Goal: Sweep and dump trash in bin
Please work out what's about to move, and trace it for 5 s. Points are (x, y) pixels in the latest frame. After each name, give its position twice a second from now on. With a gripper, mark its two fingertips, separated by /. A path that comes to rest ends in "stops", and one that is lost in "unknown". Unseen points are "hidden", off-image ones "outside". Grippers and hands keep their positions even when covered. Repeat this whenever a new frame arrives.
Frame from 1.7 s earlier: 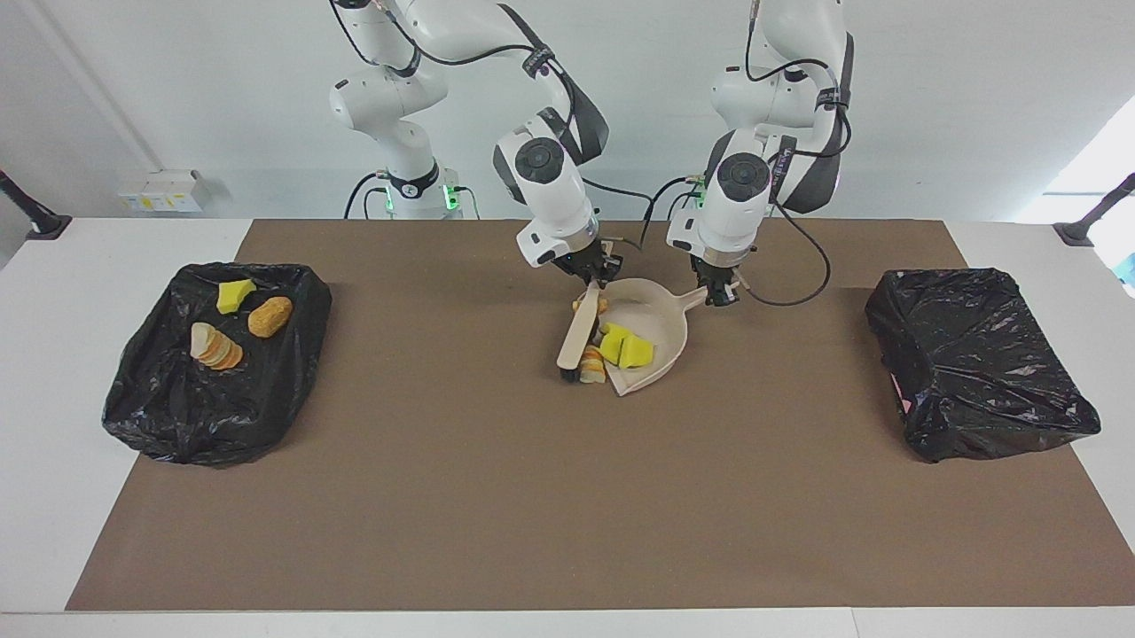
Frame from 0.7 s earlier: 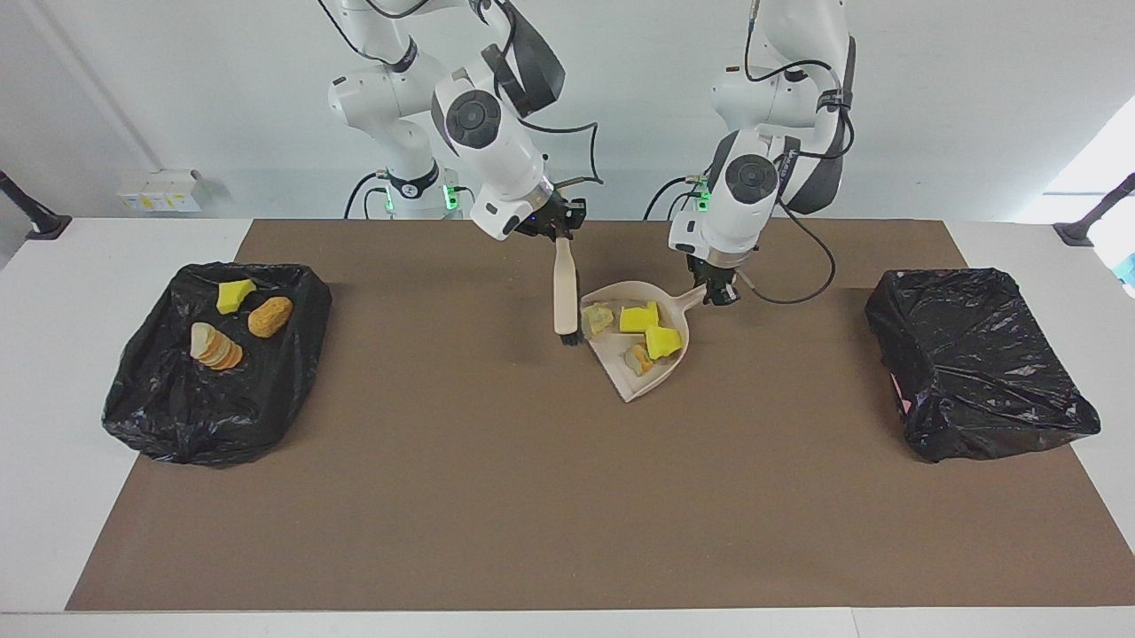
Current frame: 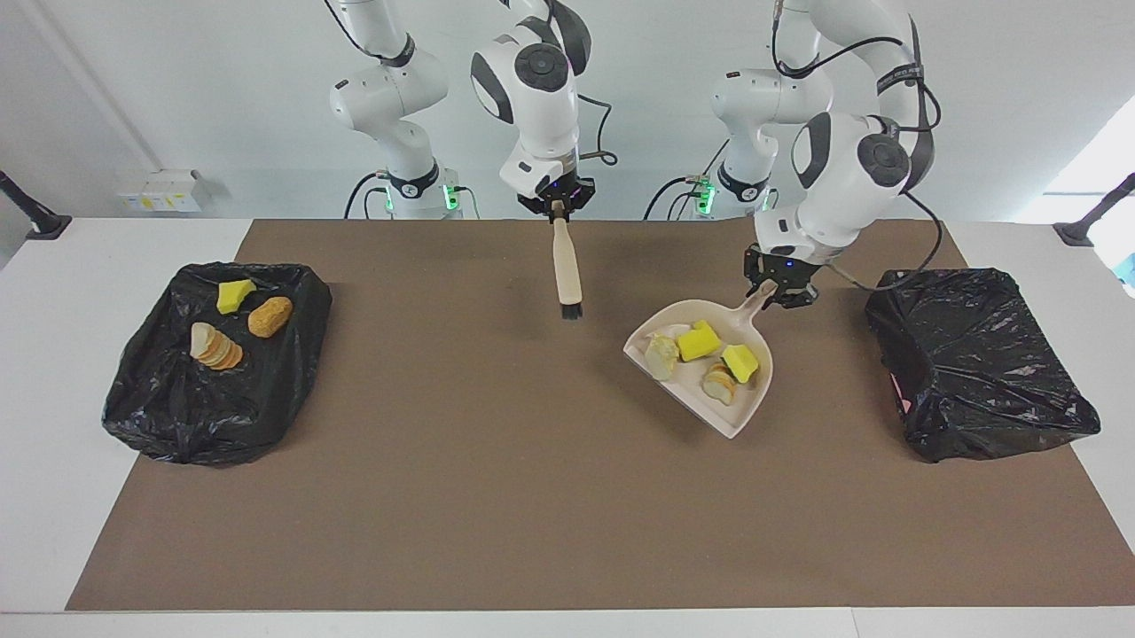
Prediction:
beige hand brush: (566, 262) (584, 256) (596, 252) stops
beige dustpan: (704, 360) (806, 354) (915, 345) (1007, 331) (1039, 322) (1040, 321) (1042, 322) (1047, 328) (1059, 339) stops
yellow sponge: (697, 340) (792, 335) (896, 325) (989, 310) (1025, 300) (1028, 301) (1020, 305) (1017, 314) (1017, 330) (993, 348) (979, 354)
yellow sponge: (740, 362) (844, 354) (954, 342) (1049, 330) (1083, 331) (1072, 345) (1037, 356) (1008, 370) (993, 384) (1003, 388) (1018, 393)
golden pastry piece: (660, 354) (762, 356) (869, 348) (956, 330) (982, 315) (973, 310) (942, 317) (922, 321) stops
striped bread piece: (718, 385) (825, 378) (935, 367) (1025, 353) (1049, 346) (1029, 351) (988, 357) (957, 362) (945, 363) stops
robot's left gripper: (754, 297)/(767, 307) (835, 283)/(851, 292) (928, 268)/(945, 276) (1047, 251)/(1065, 261) (1108, 239)/(1126, 250) outside outside outside outside outside outside
robot's right gripper: (554, 221)/(566, 220) (577, 218)/(589, 217) (590, 226)/(601, 226) (580, 223)/(612, 222) (544, 223)/(592, 221) (470, 243)/(524, 234) (373, 259)/(432, 248) (297, 261)/(359, 256) (269, 249)/(332, 250) (265, 229)/(328, 232) (269, 222)/(330, 227)

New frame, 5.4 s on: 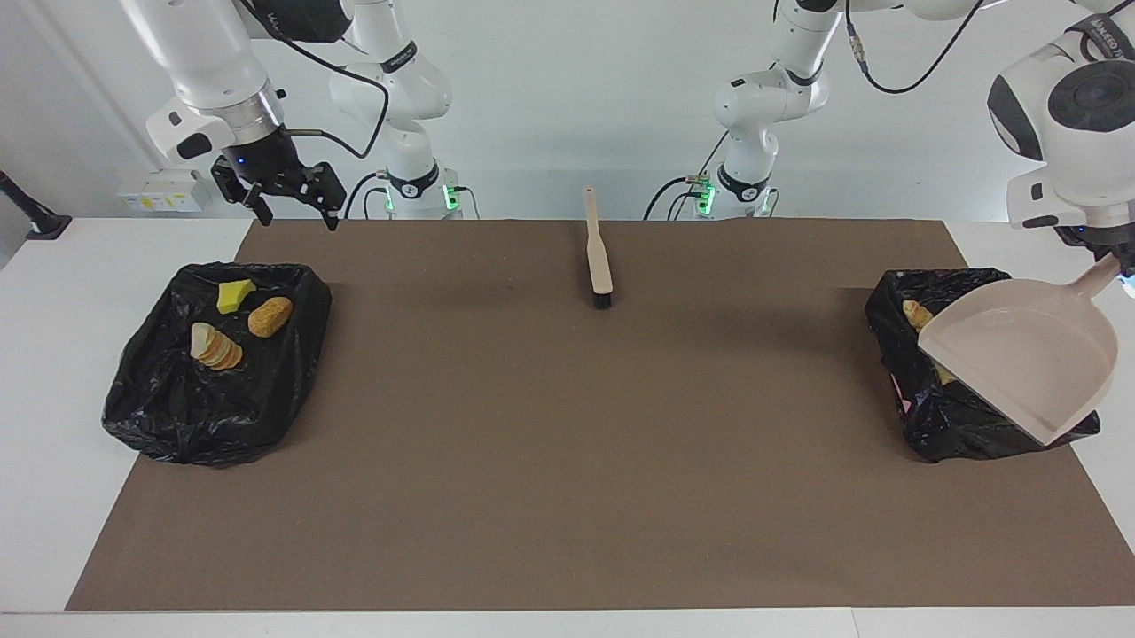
beige dustpan: (1025, 351) (960, 358) (851, 372) (740, 378) (645, 394) (604, 409) stops
robot's left gripper: (1108, 257)/(1131, 268) (1019, 263)/(1042, 272) (878, 281)/(899, 288) (740, 290)/(759, 293) (631, 318)/(647, 320) (603, 336)/(619, 338) (586, 341)/(601, 341) (587, 342)/(605, 343) (599, 342)/(647, 342) (681, 328)/(731, 326) (760, 301)/(813, 302)

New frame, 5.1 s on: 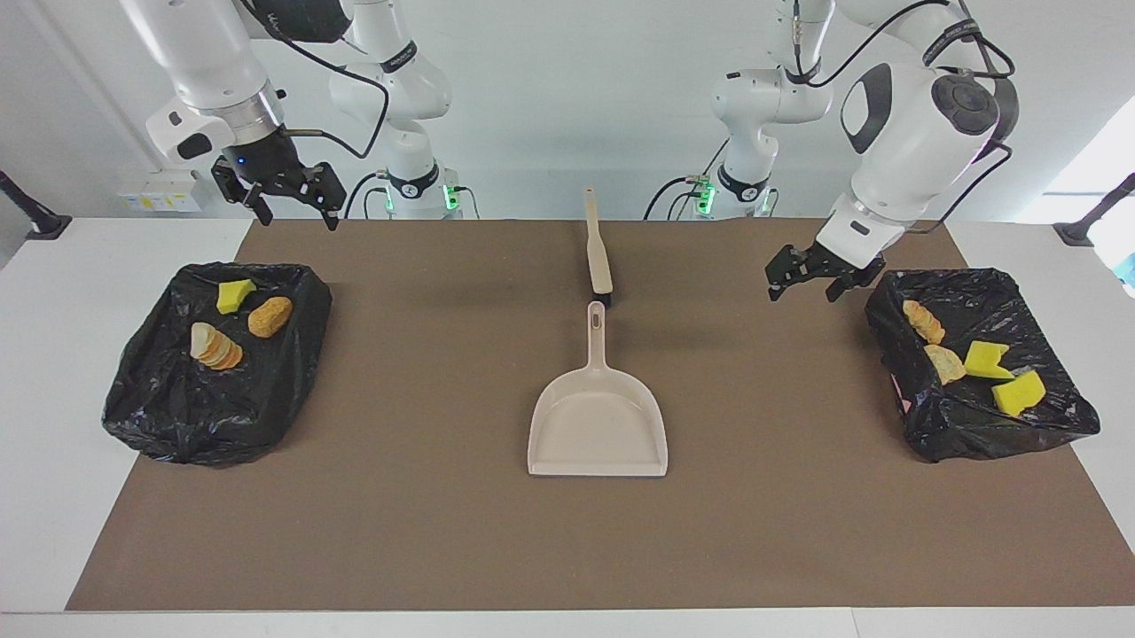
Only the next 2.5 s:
robot's left gripper: (778, 297)/(831, 297) (834, 262)/(896, 265) (869, 228)/(930, 231) (867, 217)/(927, 219) (876, 194)/(939, 195) (878, 192)/(941, 191)

